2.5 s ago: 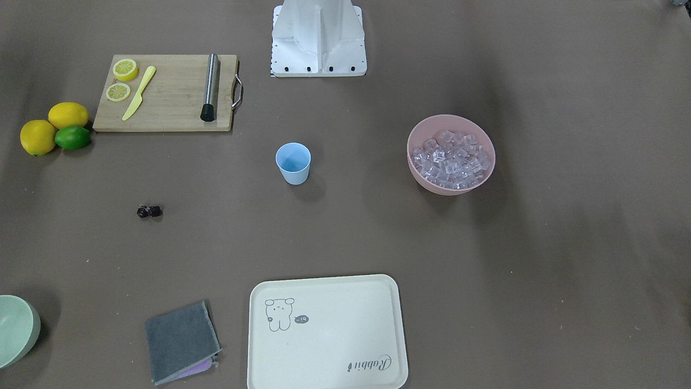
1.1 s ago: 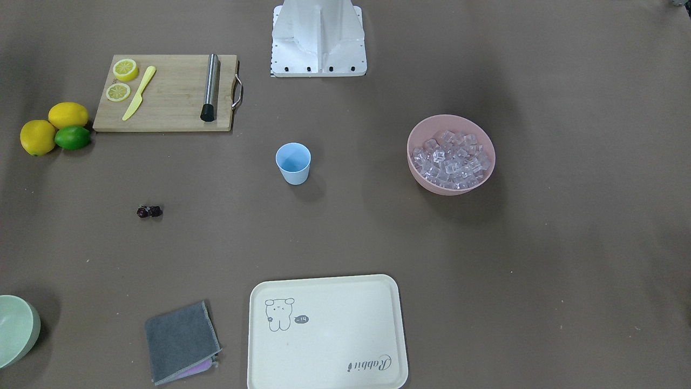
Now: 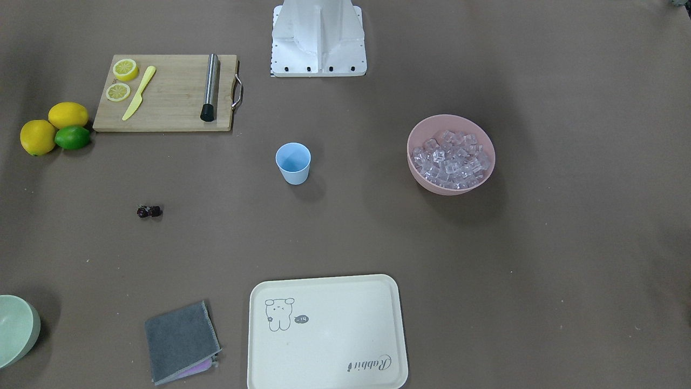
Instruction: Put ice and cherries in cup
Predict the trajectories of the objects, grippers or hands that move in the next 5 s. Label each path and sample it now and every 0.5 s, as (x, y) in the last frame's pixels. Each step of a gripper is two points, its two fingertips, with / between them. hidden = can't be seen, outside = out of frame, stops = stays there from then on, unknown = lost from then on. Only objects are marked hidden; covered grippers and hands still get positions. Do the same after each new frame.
robot's left gripper: outside outside outside/(684, 145) (614, 160)/(569, 142) (526, 162)/(485, 146) (487, 155)/(449, 140) (482, 152)/(447, 137) (484, 149)/(450, 135) (481, 146)/(448, 132) (478, 146)/(446, 132) (473, 148)/(441, 134)

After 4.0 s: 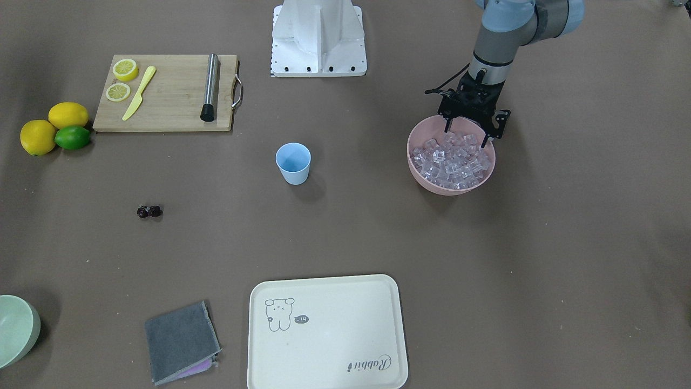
clear ice cube: (459, 144) (457, 143) (456, 143) (455, 143) (455, 143) (454, 142) (453, 140) (445, 139) (435, 138) (416, 137) (367, 136)
robot's left gripper: (482, 146)/(448, 132) (479, 146)/(446, 132) (473, 147)/(441, 133) (469, 151)/(439, 138) (462, 152)/(444, 144) (462, 152)/(445, 145) (461, 150)/(444, 143) (462, 147)/(445, 140) (457, 148)/(438, 140) (425, 146)/(405, 138) (370, 144)/(351, 137)

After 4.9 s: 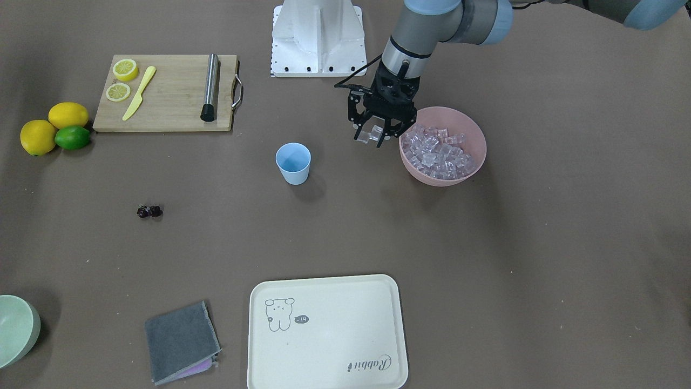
clear ice cube: (371, 135) (345, 141) (319, 146) (300, 150) hidden hidden hidden hidden hidden hidden hidden
robot's left gripper: (376, 145)/(357, 138) (349, 143)/(329, 136) (324, 156)/(305, 149) (303, 156)/(284, 148) (298, 160)/(279, 152) (295, 158)/(276, 150) (304, 155)/(266, 139) (312, 150)/(275, 134) (372, 133)/(334, 117) (435, 131)/(398, 117) (450, 134)/(425, 124)

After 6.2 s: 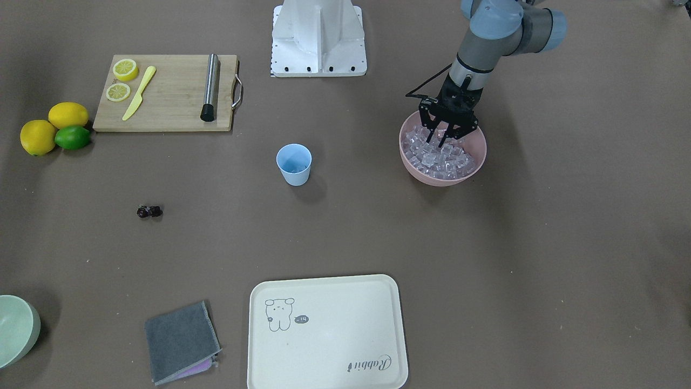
clear ice cube: (434, 142) (425, 141) (417, 140) (398, 141) (351, 149) (305, 157) (296, 158) (296, 156) (296, 155) (293, 166) (293, 166)
robot's left gripper: (438, 146)/(429, 142) (438, 142)/(428, 138) (438, 140)/(428, 136) (398, 143)/(388, 139) (343, 147)/(332, 144) (304, 159)/(293, 156) (295, 160)/(284, 157) (300, 159)/(289, 156) (300, 156)/(289, 153) (302, 150)/(282, 144) (316, 132)/(278, 119)

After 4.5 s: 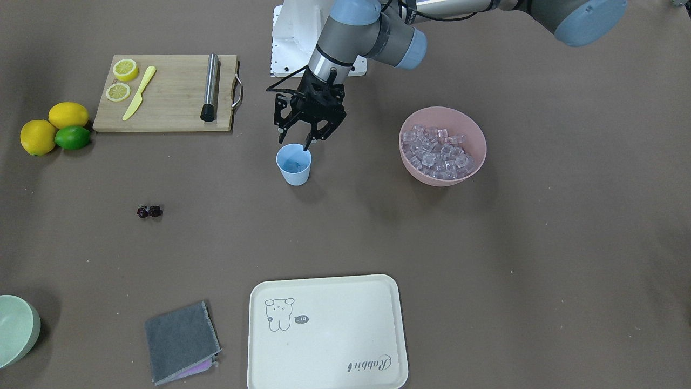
robot's left gripper: (302, 150)/(282, 143) (316, 131)/(279, 119) (392, 117)/(350, 109) (527, 125)/(481, 117) outside/(653, 133) outside outside stops
robot's right gripper: outside outside outside outside outside outside (35, 183)/outside (127, 192)/(83, 195) (157, 196)/(115, 200) (156, 200)/(127, 203) (150, 204)/(132, 206)

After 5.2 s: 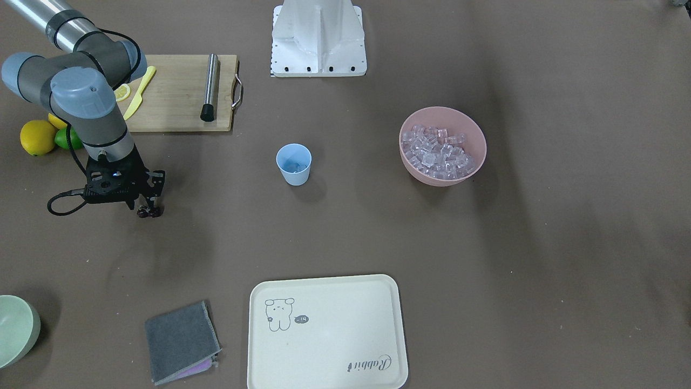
pair of dark cherries: (150, 212) (150, 212) (150, 212) (149, 213) (152, 214) (178, 212) (211, 204) (262, 180) (296, 162) (297, 157) (297, 155)
robot's right gripper: (150, 205)/(133, 207) (148, 207)/(133, 209) (149, 209)/(134, 211) (147, 209)/(135, 211) (142, 211)/(140, 211) (160, 213)/(159, 213) (206, 201)/(205, 201) (278, 170)/(276, 170) (290, 156)/(289, 156) stops

